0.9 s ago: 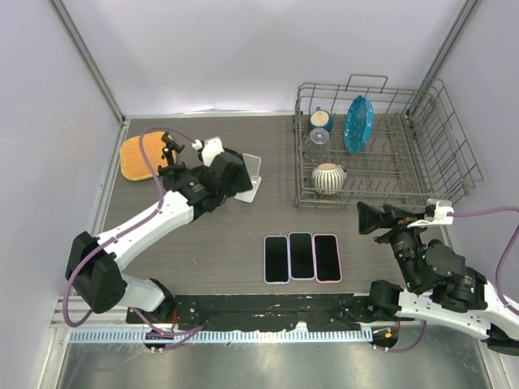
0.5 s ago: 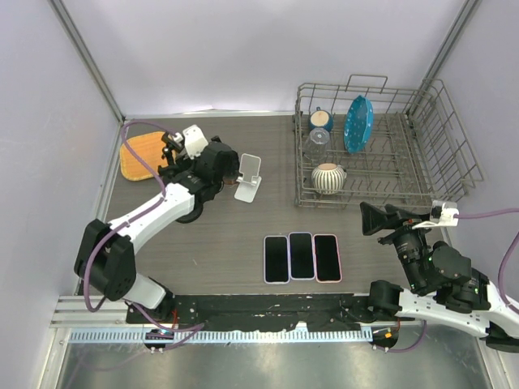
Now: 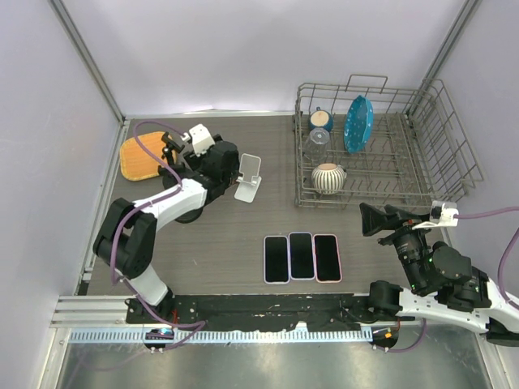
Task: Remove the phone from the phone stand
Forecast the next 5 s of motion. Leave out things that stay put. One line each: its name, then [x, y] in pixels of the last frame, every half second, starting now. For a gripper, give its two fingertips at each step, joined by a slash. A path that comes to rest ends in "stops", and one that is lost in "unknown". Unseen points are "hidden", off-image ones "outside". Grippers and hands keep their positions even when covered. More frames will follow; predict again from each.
black phone: [226, 157] [226, 157] [224, 152] [225, 139] [239, 163] [243, 213] [246, 254] [250, 254] [247, 256] stops
robot's left gripper: [198, 161]/[217, 150] [200, 155]/[211, 149] [211, 138]/[213, 136] [212, 128]/[215, 127] [228, 138]/[231, 138] [236, 195]/[238, 195] [241, 236]/[243, 236] [245, 236]/[247, 236] [235, 243]/[245, 242] [225, 243]/[248, 241] [234, 249]/[258, 250]

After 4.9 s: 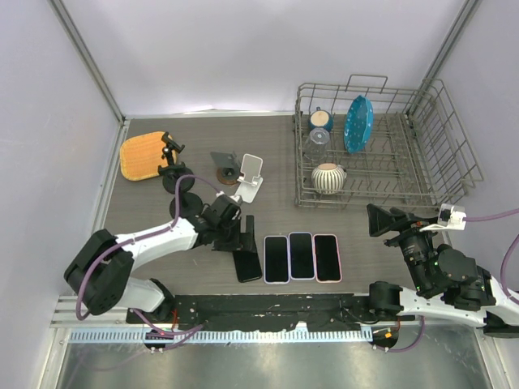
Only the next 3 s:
robot's left gripper: [232, 249]/[255, 249] [244, 251]/[267, 253] [227, 215]/[252, 213] [165, 181]/[194, 174] [109, 201]/[140, 188] [65, 227]/[96, 212] [54, 230]/[86, 214]
robot's right gripper: [368, 204]/[390, 207] [368, 205]/[390, 207] [369, 204]/[391, 207] [332, 199]/[361, 197] [309, 164]/[339, 164] [397, 164]/[427, 179] [463, 195]/[488, 215]

